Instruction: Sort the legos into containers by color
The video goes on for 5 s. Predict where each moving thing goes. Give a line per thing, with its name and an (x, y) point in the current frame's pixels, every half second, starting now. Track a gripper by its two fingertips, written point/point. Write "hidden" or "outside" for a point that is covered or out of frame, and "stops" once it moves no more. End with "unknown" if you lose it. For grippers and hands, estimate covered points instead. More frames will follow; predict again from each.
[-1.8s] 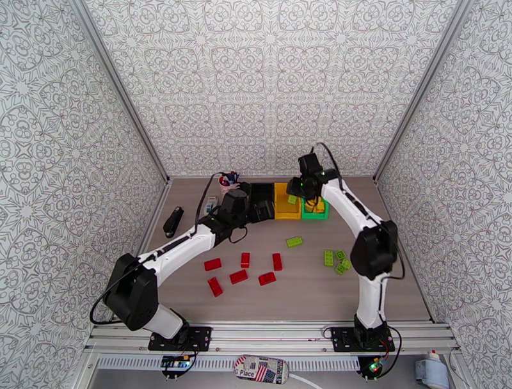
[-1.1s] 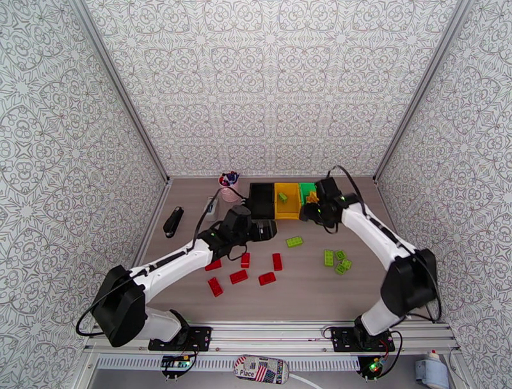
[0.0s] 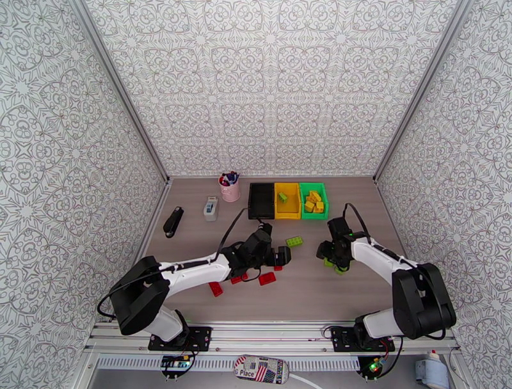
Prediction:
long green lego brick: (329, 259) (327, 259) (309, 229) (294, 208) (290, 204) stops
small green lego brick: hidden hidden (340, 255) (340, 255) (340, 255) (340, 255) (340, 255) (336, 255) (329, 257) (321, 254) (308, 238)
left gripper: (288, 253)/(288, 260) (288, 252)/(288, 259) (278, 222)/(279, 230) (274, 211)/(275, 219) (278, 224)/(279, 232) (281, 236)/(282, 244) (282, 237)/(283, 245) (282, 237)/(283, 245) (281, 238)/(282, 246) (279, 237)/(281, 245) (278, 227)/(280, 235)
right gripper: (320, 255)/(333, 260) (321, 257)/(331, 262) (304, 227)/(313, 232) (291, 198)/(300, 202) (303, 206)/(311, 210) (320, 228)/(328, 232) (323, 236)/(332, 241) (321, 243)/(331, 249) (319, 250)/(330, 255) (316, 250)/(325, 254) (303, 233)/(312, 237)

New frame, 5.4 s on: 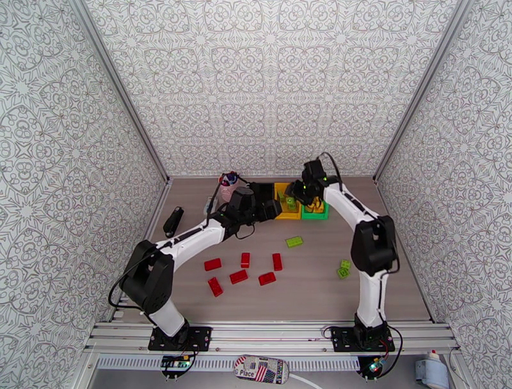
small green lego brick: (346, 263) (346, 263) (346, 263) (346, 263) (346, 264) hidden hidden (295, 214) (285, 201) stops
left gripper: (278, 205)/(280, 213) (284, 222)/(285, 230) (291, 237)/(291, 245) (297, 245)/(297, 253) (300, 246)/(300, 254) (297, 238)/(297, 246) (292, 226)/(293, 234) (278, 214)/(279, 222) (273, 224)/(275, 232) (273, 234)/(274, 242) (270, 239)/(272, 247)
right gripper: (286, 192)/(295, 197) (301, 204)/(309, 209) (323, 233)/(331, 238) (335, 254)/(346, 260) (338, 259)/(349, 266) (331, 252)/(340, 258) (315, 238)/(323, 244) (291, 206)/(300, 211) (286, 196)/(295, 201) (287, 221)/(296, 225) (283, 240)/(296, 245)

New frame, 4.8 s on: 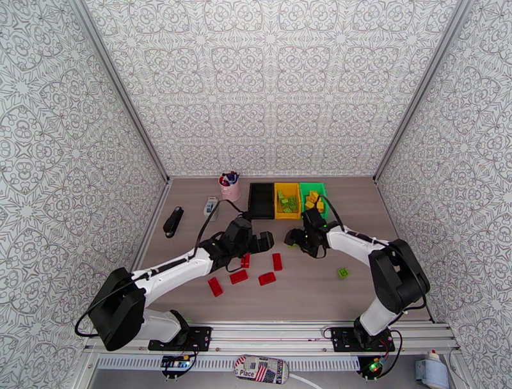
long green lego brick: (294, 242) (294, 242) (293, 241) (291, 240) (290, 238) (290, 225) (290, 201) (287, 206) stops
left gripper: (271, 237)/(273, 245) (269, 240)/(271, 248) (268, 242)/(269, 250) (266, 243)/(267, 251) (266, 240)/(268, 248) (276, 223)/(278, 231) (279, 206)/(280, 214) (282, 221)/(283, 229) (291, 236)/(291, 244) (293, 240)/(293, 248) (292, 241)/(293, 249)
right gripper: (286, 241)/(296, 246) (284, 239)/(297, 244) (285, 238)/(297, 243) (285, 238)/(296, 241) (285, 236)/(295, 238) (285, 222)/(294, 225) (286, 191)/(295, 196) (295, 203)/(304, 208) (322, 242)/(330, 247) (331, 260)/(341, 266) (330, 265)/(340, 271)

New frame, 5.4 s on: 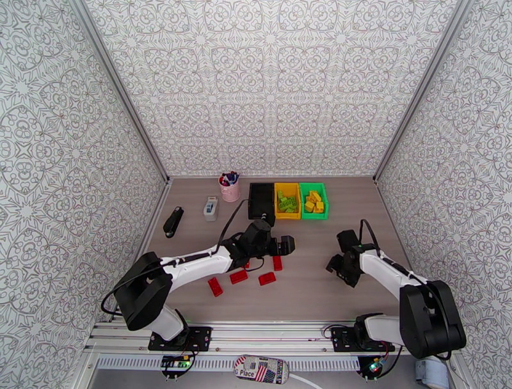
small green lego brick: hidden hidden (336, 267) (309, 244) (298, 229) (291, 217) (285, 204) stops
left gripper: (292, 241)/(293, 249) (291, 243)/(292, 251) (290, 243)/(291, 251) (282, 223)/(284, 231) (282, 228)/(283, 236) (283, 241)/(283, 249) (285, 253)/(283, 261) (278, 260)/(285, 264) (273, 262)/(284, 264) (273, 260)/(282, 262) (254, 227)/(262, 229)
right gripper: (329, 268)/(340, 275) (328, 264)/(338, 270) (330, 264)/(339, 269) (304, 241)/(313, 246) (300, 237)/(308, 242) (303, 238)/(310, 243) (305, 239)/(311, 244) (309, 245)/(314, 251) (308, 250)/(312, 256) (298, 251)/(302, 258) (280, 241)/(285, 248)

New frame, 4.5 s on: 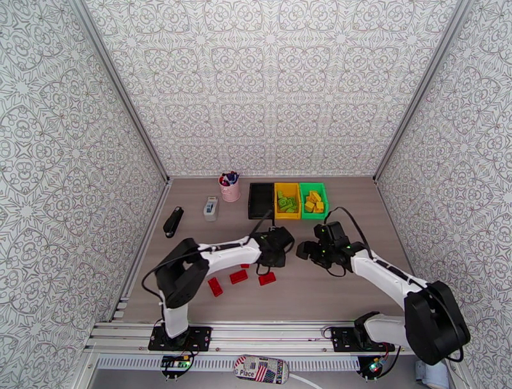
red lego brick: hidden hidden (264, 229) hidden hidden hidden (262, 234) hidden (262, 202) stops
left gripper: (273, 260)/(282, 262) (254, 227)/(262, 229) (259, 189)/(266, 192) (259, 208)/(268, 211) (259, 228)/(270, 231) (258, 235)/(270, 238) (258, 235)/(267, 237) (257, 219)/(266, 220) (256, 197)/(267, 199) (261, 223)/(265, 229) (277, 267)/(272, 276)
right gripper: (298, 251)/(302, 258) (280, 241)/(285, 248) (280, 237)/(285, 244) (285, 242)/(289, 249) (290, 248)/(294, 254) (291, 250)/(295, 256) (290, 249)/(294, 256) (283, 242)/(288, 248) (281, 237)/(286, 244) (286, 246)/(290, 252) (290, 255)/(294, 262)

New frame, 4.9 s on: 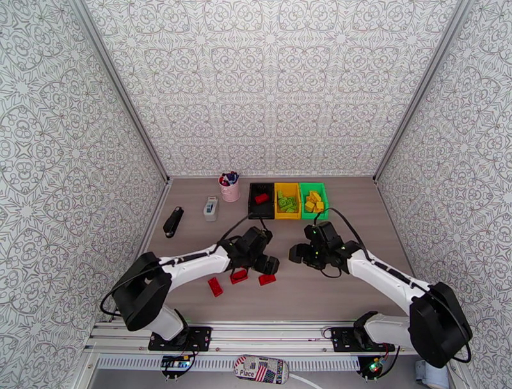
red lego brick: (267, 279) (267, 279) hidden hidden hidden hidden (263, 207) (264, 206) stops
left gripper: (276, 264)/(271, 273) (279, 275)/(274, 285) (272, 276)/(273, 287) (265, 275)/(267, 283) (257, 256)/(261, 263) (253, 211)/(259, 216) (260, 197)/(266, 203) (255, 221)/(262, 226) (250, 244)/(258, 249) (247, 259)/(255, 263) (245, 259)/(253, 262)
right gripper: (290, 255)/(294, 261) (292, 257)/(297, 264) (293, 258)/(297, 265) (290, 258)/(294, 265) (280, 252)/(284, 259) (275, 226)/(279, 232) (279, 216)/(283, 223) (273, 229)/(277, 236) (266, 241)/(270, 249) (263, 250)/(267, 257) (266, 253)/(269, 260)

